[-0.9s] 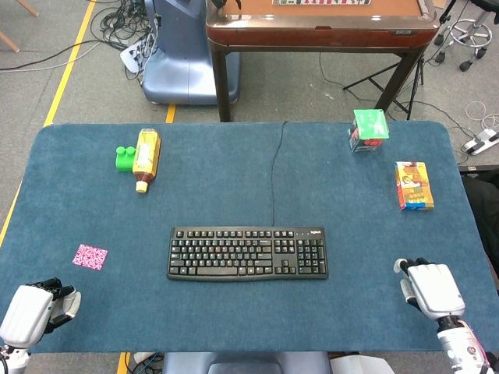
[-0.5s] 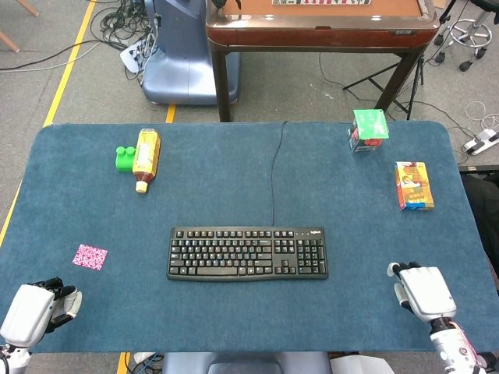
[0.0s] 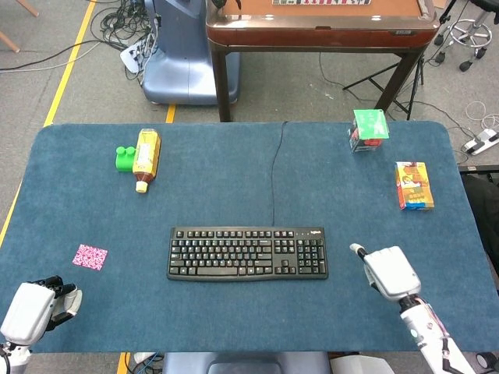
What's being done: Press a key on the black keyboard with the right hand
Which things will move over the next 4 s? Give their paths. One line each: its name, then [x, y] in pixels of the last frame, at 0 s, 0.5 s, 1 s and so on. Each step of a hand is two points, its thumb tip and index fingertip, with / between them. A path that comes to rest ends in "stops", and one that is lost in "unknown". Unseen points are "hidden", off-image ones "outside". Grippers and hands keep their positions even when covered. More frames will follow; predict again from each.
left robot hand: [80, 291]/[75, 288] [77, 292]/[72, 288] [73, 292]/[67, 288] [71, 292]/[66, 288] [70, 292]/[65, 288] [69, 292]/[63, 288] [69, 292]/[64, 288] [71, 293]/[67, 289] [73, 292]/[67, 288]
right robot hand: [367, 267]/[352, 247] [313, 251]/[302, 235] [278, 250]/[267, 235] [263, 256]/[252, 244] [261, 259]/[250, 247] [261, 259]/[250, 248] [262, 257]/[249, 245] [307, 256]/[297, 243] [368, 265]/[358, 253]

